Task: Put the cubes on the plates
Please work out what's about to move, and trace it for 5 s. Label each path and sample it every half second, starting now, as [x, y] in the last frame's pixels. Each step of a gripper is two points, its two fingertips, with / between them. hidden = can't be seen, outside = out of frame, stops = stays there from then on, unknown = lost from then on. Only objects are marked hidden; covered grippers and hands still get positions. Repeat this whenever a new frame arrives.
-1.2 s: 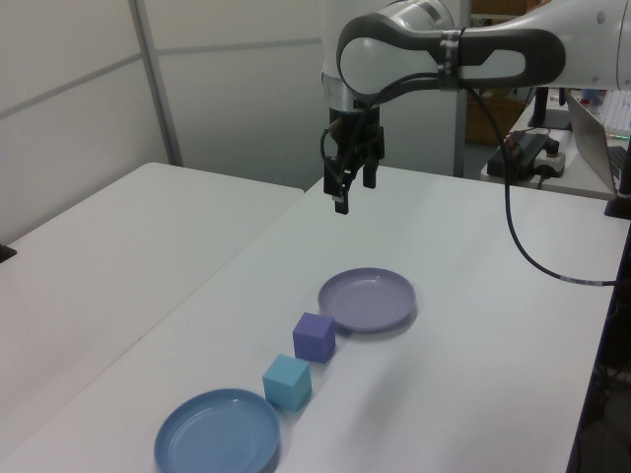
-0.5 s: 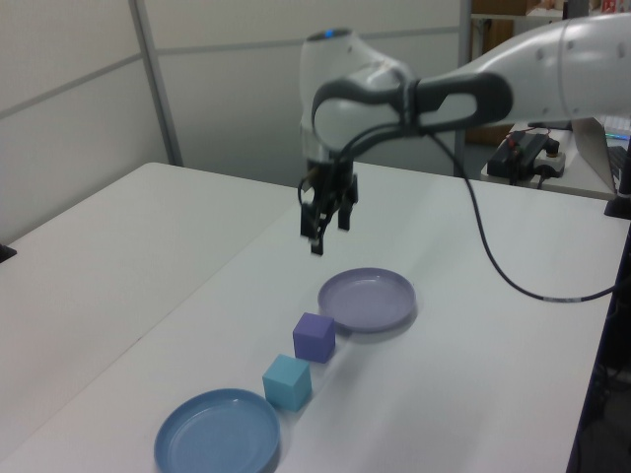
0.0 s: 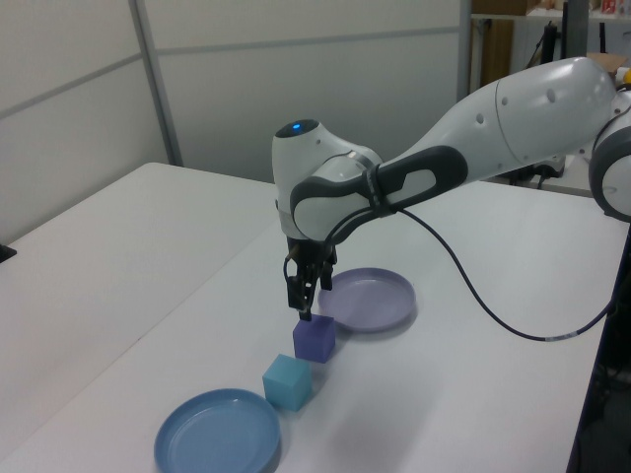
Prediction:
purple cube: [314, 338] [314, 338] [315, 335] [321, 304] [355, 284] [363, 290] [366, 297] stops
light blue cube: [287, 382] [287, 382] [287, 382] [287, 382] [287, 382] [287, 382] [287, 382] [287, 382] [287, 382] [286, 380] [272, 374]
gripper: [326, 290]/[307, 318] [328, 312]/[312, 344] [324, 321]/[314, 343] [331, 291]/[318, 310] [364, 273]/[350, 289] [372, 273]/[356, 292] [343, 267]/[321, 295] [312, 322]/[294, 356] [308, 354]/[293, 392] [303, 367]/[288, 395] [295, 349]/[282, 370]

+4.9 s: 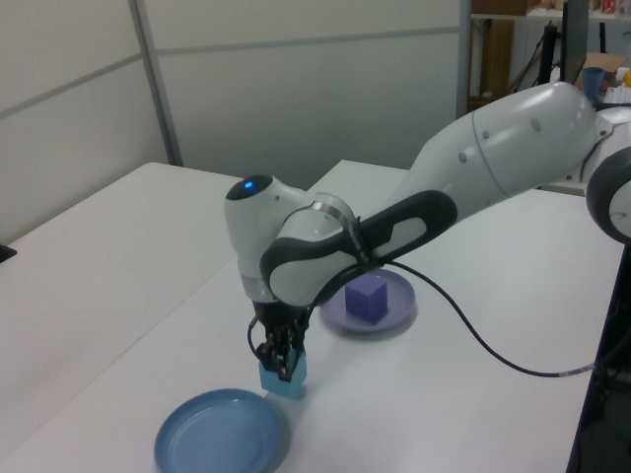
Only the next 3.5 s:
light blue cube: [283, 371] [231, 384] [224, 417] stops
gripper: [299, 357]/[286, 379] [251, 369]/[235, 391] [243, 403]/[225, 430] [243, 347]/[213, 386] [343, 236]/[311, 269] [383, 218]/[356, 248] [387, 215]/[359, 238] [384, 214]/[357, 236]

